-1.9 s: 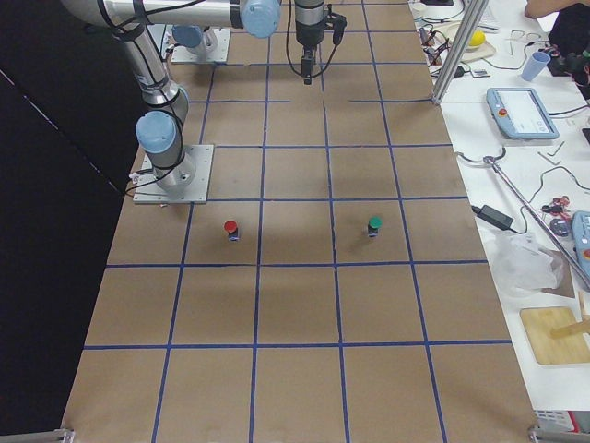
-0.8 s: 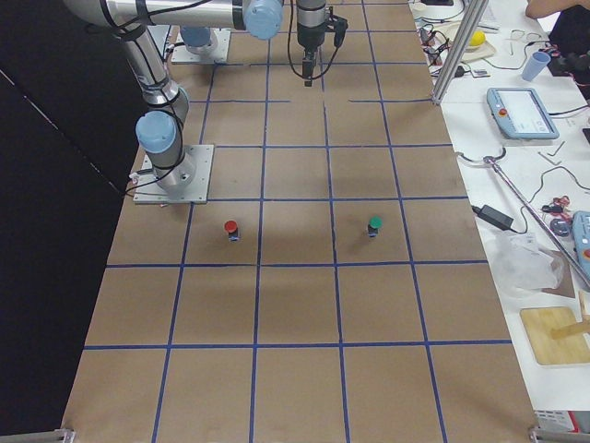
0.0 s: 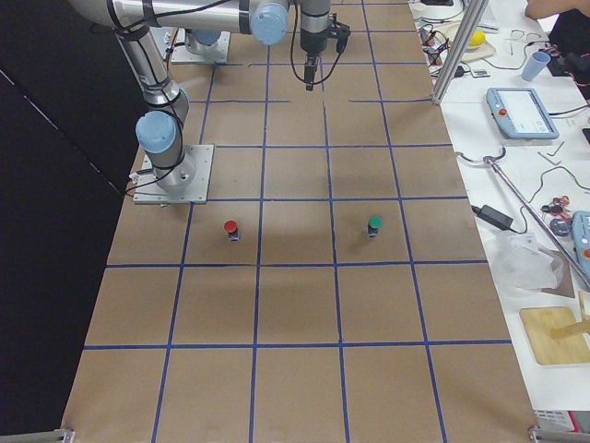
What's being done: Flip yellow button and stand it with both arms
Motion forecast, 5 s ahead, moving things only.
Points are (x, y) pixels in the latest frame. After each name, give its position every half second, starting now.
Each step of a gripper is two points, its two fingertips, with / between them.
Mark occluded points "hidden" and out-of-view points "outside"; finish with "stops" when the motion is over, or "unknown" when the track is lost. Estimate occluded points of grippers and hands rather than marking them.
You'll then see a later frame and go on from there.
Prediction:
robot's left gripper: outside/(308, 4) outside/(307, 8) (312, 4)/(306, 12) (314, 11)/(307, 19) (314, 14)/(307, 21) (313, 13)/(307, 19) (313, 13)/(308, 19) (312, 14)/(309, 18) (308, 4)/(305, 7) (311, 14)/(309, 15) (310, 18)/(310, 14)
robot's right gripper: (314, 72)/(310, 90) (317, 74)/(311, 93) (320, 78)/(312, 97) (320, 77)/(312, 96) (320, 78)/(312, 97) (319, 78)/(311, 97) (320, 78)/(311, 97) (319, 77)/(311, 96) (319, 77)/(311, 96) (323, 77)/(312, 96) (333, 45)/(312, 62)

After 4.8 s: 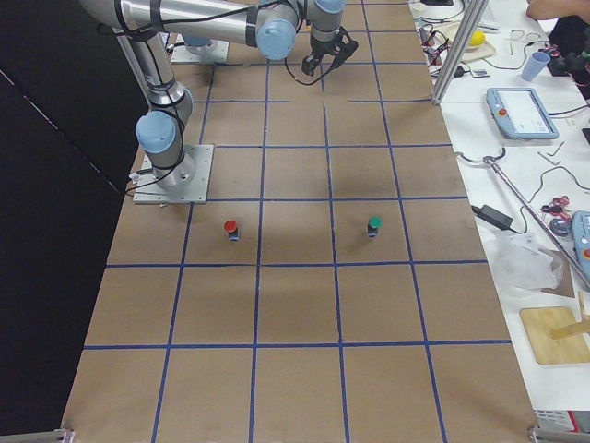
robot's left gripper: (312, 19)/(312, 18) (306, 8)/(307, 0) outside outside outside outside outside outside outside outside outside
robot's right gripper: (331, 55)/(312, 74) (336, 27)/(312, 41) outside/(304, 11) outside/(298, 5) outside/(289, 7) outside/(290, 6) outside/(289, 3) outside/(289, 4) outside/(295, 2) stops

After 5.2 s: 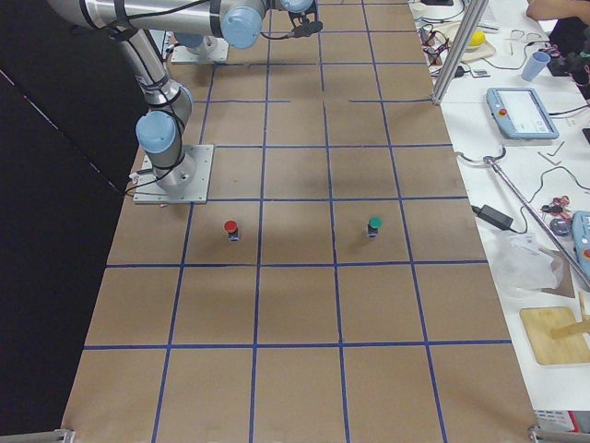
yellow push button: hidden hidden hidden (296, 107) (292, 146) (305, 177) (311, 196) (309, 209) (308, 217) (306, 221) (304, 225)
robot's right gripper: (309, 1)/(297, 5) (324, 26)/(312, 31) (319, 66)/(308, 73) (298, 112)/(289, 118) (296, 150)/(285, 154) (310, 182)/(300, 184) (321, 203)/(310, 205) (316, 215)/(305, 216) (314, 224)/(303, 225) (313, 228)/(302, 229) (314, 227)/(299, 228)

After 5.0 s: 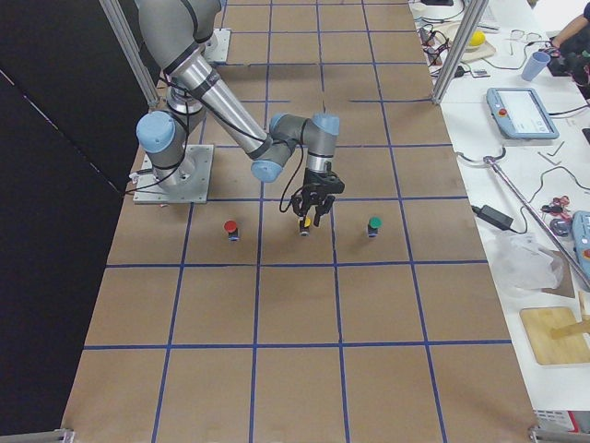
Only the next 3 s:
robot's right gripper: (314, 228)/(300, 228) (317, 218)/(294, 221) (325, 196)/(302, 203) (327, 146)/(310, 160) (318, 85)/(311, 103) (303, 65)/(298, 84) (298, 67)/(293, 86)

